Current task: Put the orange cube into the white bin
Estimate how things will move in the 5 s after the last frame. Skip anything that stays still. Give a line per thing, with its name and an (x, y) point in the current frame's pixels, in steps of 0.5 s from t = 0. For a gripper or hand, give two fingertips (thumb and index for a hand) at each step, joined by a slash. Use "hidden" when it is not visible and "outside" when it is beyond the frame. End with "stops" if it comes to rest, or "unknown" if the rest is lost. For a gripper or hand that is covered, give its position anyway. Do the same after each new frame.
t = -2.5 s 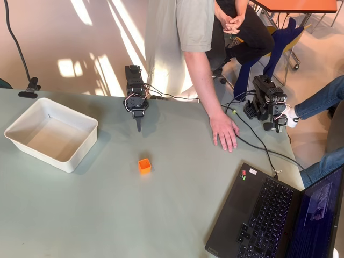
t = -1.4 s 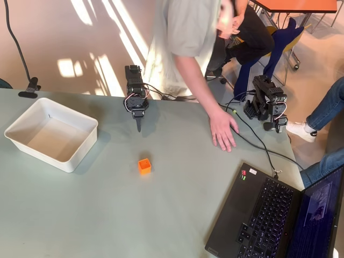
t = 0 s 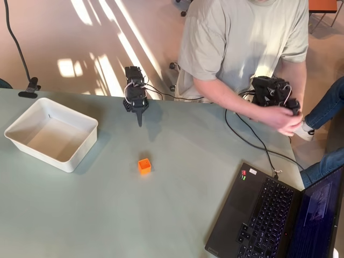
black robot gripper: (140, 127)/(140, 125) (141, 120)/(141, 118) (145, 145)/(144, 142) (150, 155)/(149, 151) (151, 165)/(149, 159) (151, 171)/(149, 163) (149, 174)/(147, 165) (146, 175)/(145, 167) (147, 174)/(145, 166) (148, 171)/(146, 164) (147, 170)/(146, 165)
hand on the left: (293, 112)/(302, 123) (304, 126)/(311, 130) (303, 147)/(310, 150) (313, 151)/(320, 154) (309, 161)/(316, 164) (306, 165)/(313, 169) (304, 167)/(311, 171) (302, 169)/(309, 172) (302, 168)/(308, 172) (301, 167)/(307, 170) (301, 166)/(306, 169)
hand on the right: (290, 123)/(290, 133) (292, 121)/(296, 128) (283, 128)/(289, 134) (281, 133)/(288, 138) (278, 142)/(285, 147) (277, 146)/(283, 152) (276, 148)/(281, 154) (274, 149)/(280, 155) (275, 149)/(281, 155) stops

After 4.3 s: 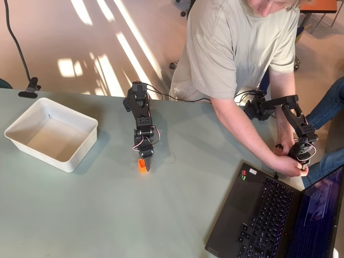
orange cube: (144, 165) (144, 164) (143, 164) (135, 158) (99, 142) (69, 132) (65, 134) (67, 139) (70, 145) (72, 150) (72, 150)
black robot gripper: (148, 171)/(146, 164) (147, 170)/(146, 164) (147, 170)/(146, 165) (138, 163)/(138, 159) (98, 146)/(101, 142) (65, 136)/(72, 132) (61, 136)/(70, 133) (78, 121)/(86, 122) (100, 102)/(106, 107) (121, 93)/(125, 100) (134, 121)/(134, 119)
hand on the left: (302, 167)/(307, 170) (300, 167)/(305, 170) (302, 164)/(308, 168) (301, 151)/(307, 156) (271, 138)/(277, 143) (240, 135)/(247, 141) (236, 136)/(243, 144) (256, 121)/(263, 128) (282, 101)/(289, 108) (300, 92)/(308, 98) (290, 117)/(299, 122)
hand on the right: (277, 149)/(282, 155) (276, 149)/(282, 155) (278, 148)/(284, 153) (283, 136)/(289, 141) (265, 130)/(268, 136) (243, 133)/(243, 140) (240, 135)/(240, 142) (252, 126)/(254, 133) (267, 115)/(271, 122) (279, 110)/(283, 117) (277, 123)/(276, 132)

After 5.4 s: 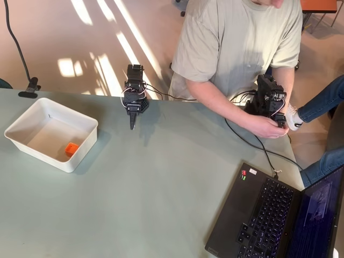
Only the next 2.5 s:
hand on the left: (278, 125)/(288, 131) (273, 127)/(282, 133) (269, 129)/(277, 134) (268, 129)/(276, 134) (262, 129)/(268, 136) (246, 131)/(250, 140)
hand on the right: (277, 122)/(282, 131) (274, 125)/(281, 133) (273, 127)/(280, 135) (272, 127)/(280, 135) (275, 124)/(279, 133) (282, 114)/(279, 128)

